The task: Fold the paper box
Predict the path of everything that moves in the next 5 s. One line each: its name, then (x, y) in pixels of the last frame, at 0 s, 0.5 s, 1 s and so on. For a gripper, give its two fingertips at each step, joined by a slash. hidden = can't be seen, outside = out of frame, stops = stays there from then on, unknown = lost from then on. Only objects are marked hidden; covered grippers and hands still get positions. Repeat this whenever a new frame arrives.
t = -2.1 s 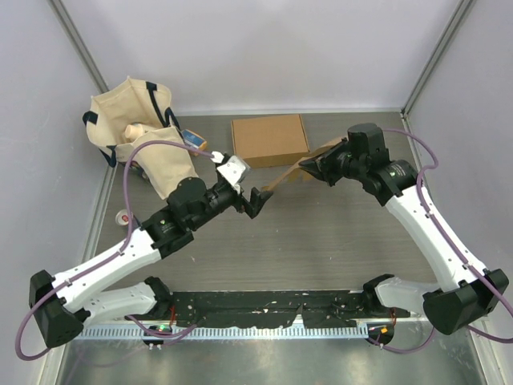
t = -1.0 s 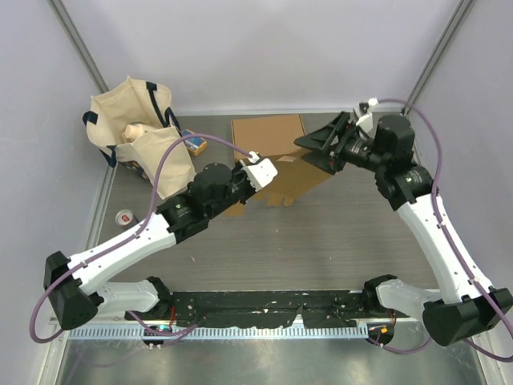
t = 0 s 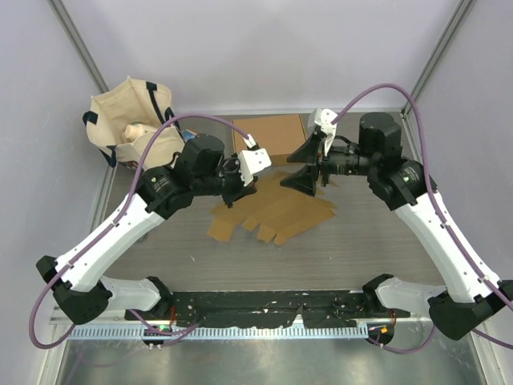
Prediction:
brown foldable cardboard box blank: (273, 205) (281, 201) (287, 190) (280, 202) (275, 209) (268, 218) (257, 224) (260, 222) (262, 219) (264, 216) (267, 216)
robot's left gripper: (257, 190)/(257, 190) (231, 164)/(251, 184) (205, 178)/(228, 176) (234, 170)/(235, 170) (239, 180)/(239, 180) (241, 184)/(241, 184) (204, 168)/(217, 167) (264, 155)/(266, 155) (265, 162)/(267, 162) (264, 183)/(271, 183) (232, 181)/(237, 181)
robot's right gripper: (281, 182)/(286, 159) (285, 166)/(285, 166) (314, 152)/(314, 152) (314, 155)/(319, 155) (287, 169)/(298, 157) (280, 175)/(285, 163) (282, 183)/(282, 183) (283, 184)/(283, 184) stops

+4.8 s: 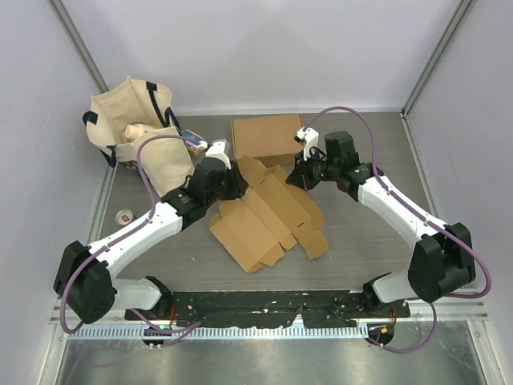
brown foldable cardboard box blank: (266, 214) (268, 217) (272, 225) (278, 227) (283, 225) (280, 219) (277, 216) (274, 216) (273, 217) (274, 217) (281, 217)
robot's left gripper: (239, 184)/(246, 183) (238, 186)/(241, 186) (261, 199)/(264, 199) (240, 188)/(258, 189) (252, 179)/(263, 181) (263, 179)/(264, 179) (256, 176)/(256, 176) (251, 181)/(251, 181) (249, 181)/(249, 181) (250, 182)/(250, 182) (250, 189)/(254, 189)
robot's right gripper: (287, 181)/(287, 181) (286, 183)/(286, 183) (283, 187)/(283, 187) (284, 184)/(285, 183) (283, 188)/(283, 187) (283, 187)/(293, 174) (284, 162)/(307, 172) (281, 170)/(284, 184) (282, 167)/(284, 182) (282, 169)/(283, 184) (280, 181)/(280, 182)

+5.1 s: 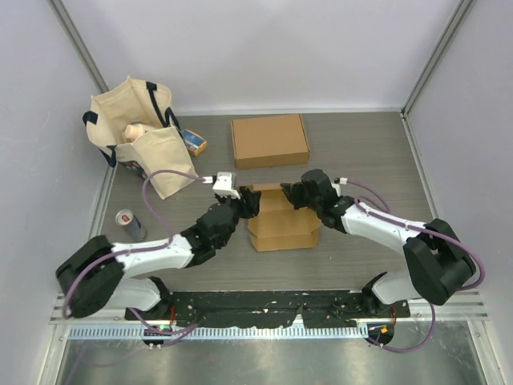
brown foldable cardboard box blank: (283, 217) (286, 216) (288, 214) (289, 214) (289, 216) (289, 215) (290, 217) (292, 219) stops
robot's left gripper: (246, 189)/(260, 190) (219, 194)/(231, 192) (255, 224)/(255, 224) (253, 222)/(253, 222) (221, 202)/(243, 199) (240, 196)/(245, 196) (257, 200)/(258, 200) (260, 208)/(266, 207) (241, 202)/(249, 202) (261, 208)/(271, 211) (263, 200)/(272, 203)
robot's right gripper: (282, 186)/(282, 186) (287, 189)/(287, 189) (289, 187)/(289, 187) (292, 187)/(292, 188) (291, 188)/(291, 188) (291, 188)/(291, 188) (292, 189)/(292, 189) (296, 194)/(296, 194) stops

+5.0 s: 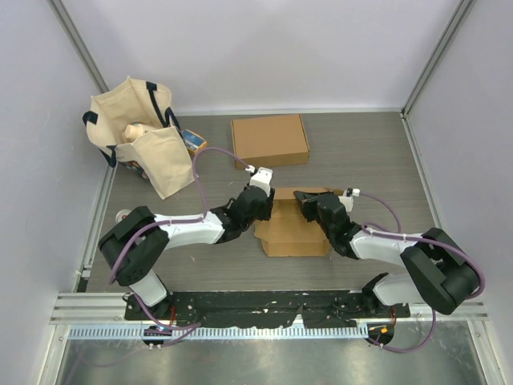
brown foldable cardboard box blank: (294, 221) (294, 221) (293, 221) (294, 221) (291, 221) (289, 222) (279, 225) stops
robot's left gripper: (263, 200)/(272, 203) (264, 201)/(274, 204) (265, 200)/(266, 200) (265, 197)/(266, 197) (250, 205)/(268, 209) (257, 204)/(267, 206) (251, 200)/(253, 201) (249, 199)/(250, 199) stops
robot's right gripper: (295, 194)/(295, 194) (293, 193)/(293, 193) (293, 193)/(293, 194) (294, 192)/(294, 193) (292, 194)/(292, 195) (289, 195)/(289, 195) (285, 198)/(301, 209) (292, 191)/(311, 195) (295, 199)/(307, 207) (299, 198)/(300, 199) (316, 209)/(316, 209)

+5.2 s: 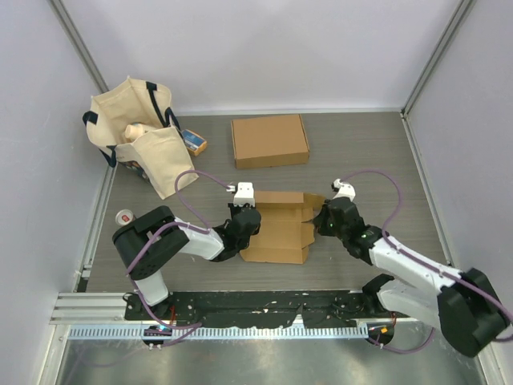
robot's right gripper: (316, 220)/(316, 220) (314, 211)/(314, 211) (298, 209)/(299, 209) (304, 213)/(305, 214) (309, 232)/(310, 232) (313, 185)/(332, 188) (321, 206)/(335, 205) (315, 204)/(315, 204) (294, 215)/(294, 215) (288, 220)/(300, 221) (326, 201)/(341, 203)

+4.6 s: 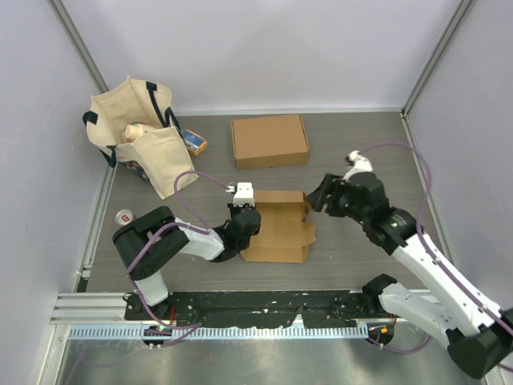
brown foldable cardboard box blank: (277, 225) (277, 225) (277, 225) (277, 225) (275, 226) (275, 228) (276, 229) (273, 225) (268, 222) (265, 220) (263, 213)
robot's left gripper: (247, 202)/(249, 202) (247, 202)/(248, 202) (246, 202)/(248, 202) (247, 202)/(248, 202) (247, 203)/(249, 203) (247, 204)/(249, 204) (246, 205)/(248, 205) (237, 210)/(263, 212) (269, 226)/(291, 250) (280, 237)/(286, 255) (273, 216)/(273, 216)
robot's right gripper: (308, 198)/(325, 200) (314, 217)/(327, 216) (292, 210)/(305, 205) (295, 208)/(303, 206) (302, 204)/(303, 204) (288, 216)/(312, 215) (305, 235)/(321, 240) (298, 224)/(299, 224) (297, 227)/(298, 227) (295, 227)/(296, 227) (330, 172)/(343, 183)

